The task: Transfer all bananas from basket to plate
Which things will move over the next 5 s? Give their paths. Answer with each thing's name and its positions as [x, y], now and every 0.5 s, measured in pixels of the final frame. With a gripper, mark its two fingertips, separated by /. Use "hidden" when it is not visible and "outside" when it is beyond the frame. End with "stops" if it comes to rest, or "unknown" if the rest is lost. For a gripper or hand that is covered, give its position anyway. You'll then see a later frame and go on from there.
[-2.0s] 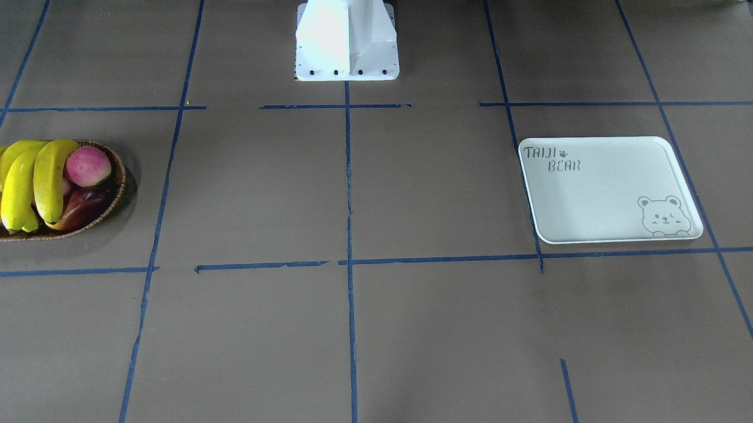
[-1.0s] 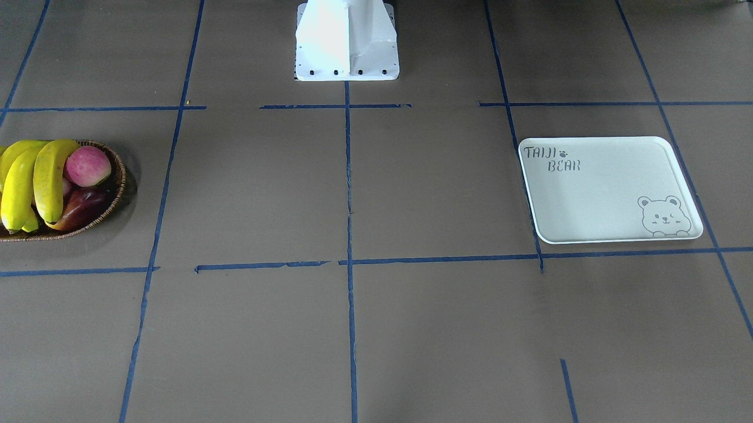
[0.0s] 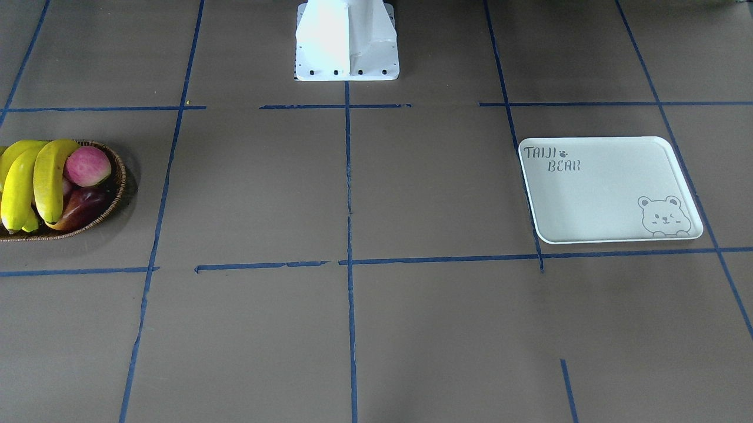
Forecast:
slender yellow banana: [8, 168] [8, 168] [8, 168] [8, 168] [8, 168] [8, 168] hidden hidden hidden [53, 162] [188, 138]
robot's left gripper: outside outside outside outside outside outside outside outside outside outside/[718, 166] [589, 190]/[555, 177]
robot's right gripper: outside outside outside outside [1, 157]/outside [1, 159]/outside outside outside outside [91, 150]/[74, 155] [232, 121]/[216, 130]

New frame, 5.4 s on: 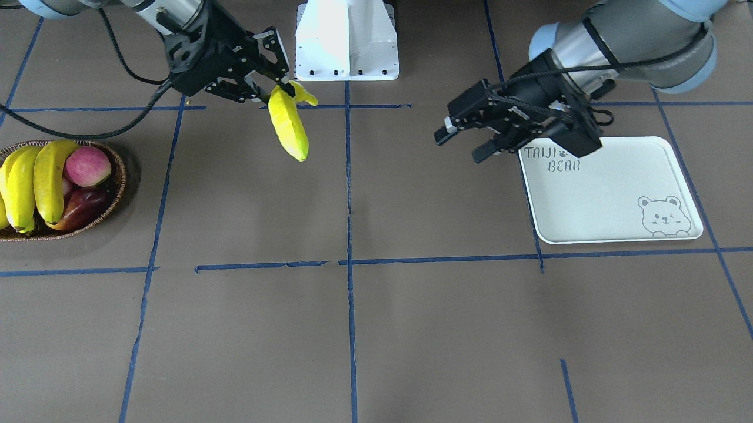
slender yellow banana: [288, 120] [316, 110] [343, 101] [387, 118] [430, 135] [474, 151] [576, 162] [636, 174] [651, 187] [662, 197] [664, 197]
robot's left gripper: [473, 159]/[438, 141] [402, 124]/[364, 101] [354, 110]/[315, 86] [341, 104]/[325, 94] [358, 109]/[344, 102] [461, 158]/[447, 155] [586, 183]/[574, 185] [658, 174]/[646, 178] [671, 195]/[658, 200] [677, 198]/[654, 206] [676, 187]/[640, 197]
robot's right gripper: [293, 92]/[277, 102] [335, 73]/[320, 85] [342, 68]/[326, 80] [343, 64]/[327, 77] [348, 45]/[311, 76] [343, 31]/[302, 66] [318, 40]/[276, 73] [297, 57]/[254, 86] [291, 66]/[248, 93] [282, 72]/[239, 97] [214, 104]/[170, 120]

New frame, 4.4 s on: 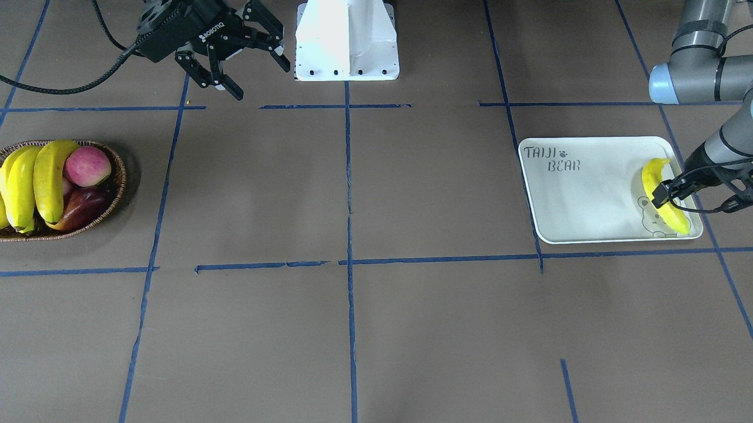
golden yellow banana: [49, 179] [49, 179] [49, 179] [49, 179] [49, 179] [49, 179] [49, 179] [48, 179] [41, 176] [28, 164] [37, 146]
robot's left gripper: [675, 199]/[656, 205] [680, 192]/[644, 202] [666, 167]/[627, 177] [657, 165]/[616, 173] [653, 165]/[611, 172] stops
robot's right gripper: [287, 69]/[244, 95] [236, 97]/[193, 115] [144, 112]/[98, 121] [93, 120]/[45, 123] [80, 136]/[33, 137] [71, 144]/[27, 141] [67, 150]/[37, 148] [67, 153]/[39, 151] [64, 154]/[45, 153] [44, 137]/[25, 137] [56, 118]/[39, 122]

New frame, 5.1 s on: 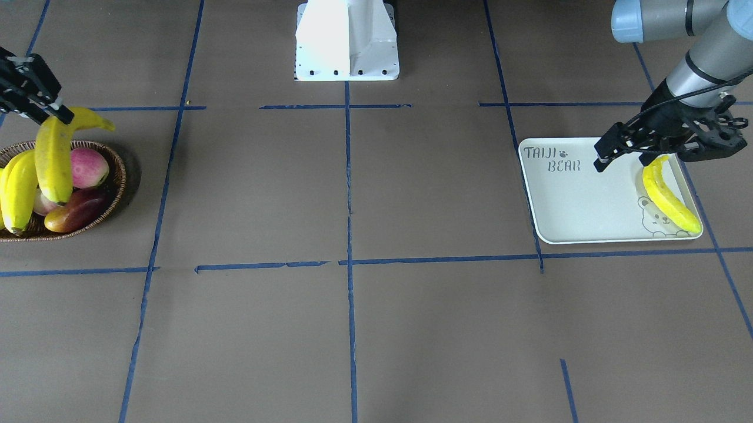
golden yellow banana: [56, 150] [164, 131] [271, 113] [333, 101] [342, 98] [351, 95] [355, 95] [396, 121] [474, 170] [553, 179] [632, 189]
robot's left gripper: [640, 164]/[598, 169] [521, 158]/[482, 158] [459, 142]/[428, 134] [414, 124]/[381, 112] [375, 103]/[340, 87] [359, 98]/[325, 83] [342, 96]/[330, 90] [368, 120]/[356, 116] [471, 180]/[459, 182] [592, 196]/[580, 200] [640, 197]/[627, 200]
robot's right gripper: [72, 120]/[54, 125] [199, 112]/[182, 121] [304, 83]/[288, 93] [340, 63]/[324, 74] [348, 58]/[332, 70] [349, 56]/[333, 68] [350, 53]/[330, 69] [352, 31]/[315, 63] [333, 16]/[296, 49] [320, 25]/[284, 57] [318, 33]/[281, 63]

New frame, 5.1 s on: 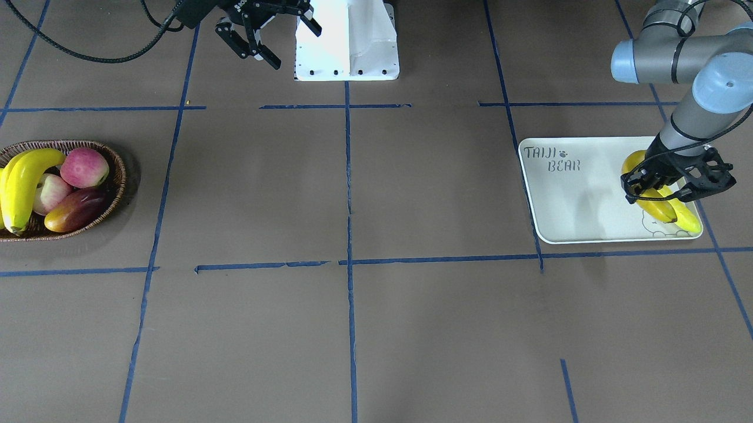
robot's left gripper: [642, 197]/[629, 201] [649, 196]/[636, 200] [659, 191]/[625, 201] [650, 190]/[610, 199] [629, 188]/[587, 192] [615, 187]/[571, 188] [609, 183]/[565, 183] [598, 180]/[556, 180] [584, 176]/[543, 176] stops
robot's right gripper: [318, 34]/[281, 64] [318, 40]/[280, 69] [313, 46]/[276, 73] [273, 86]/[231, 103] [203, 109]/[159, 122] [119, 109]/[74, 119] [79, 111]/[36, 117] [61, 135]/[20, 139] [43, 154]/[1, 153] [46, 160]/[6, 158] [51, 164]/[13, 163]

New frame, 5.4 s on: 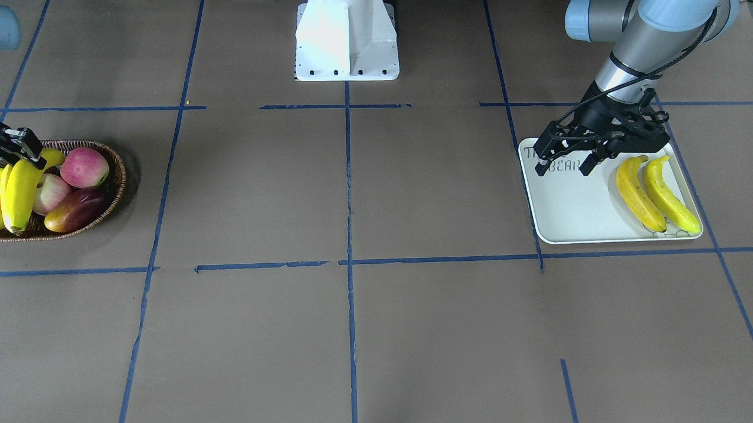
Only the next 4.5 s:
bright yellow banana: [21, 186] [14, 169] [25, 159] [75, 163] [209, 142] [328, 122] [342, 117] [356, 111] stops
robot's left gripper: [581, 174]/[539, 174] [580, 174]/[539, 174] [576, 171]/[535, 170] [567, 167]/[526, 166] [503, 159]/[468, 153] [443, 139]/[409, 129] [394, 132]/[358, 122] [371, 122]/[333, 110] [361, 119]/[333, 110] [358, 120]/[344, 115]
robot's right gripper: [47, 165]/[22, 164] [34, 155]/[17, 155] [22, 135]/[6, 137] [78, 138]/[61, 144] [245, 126]/[229, 134] [338, 90]/[322, 101] [354, 77]/[339, 88] [356, 75]/[341, 86] [357, 74]/[342, 86] [366, 61]/[334, 85]

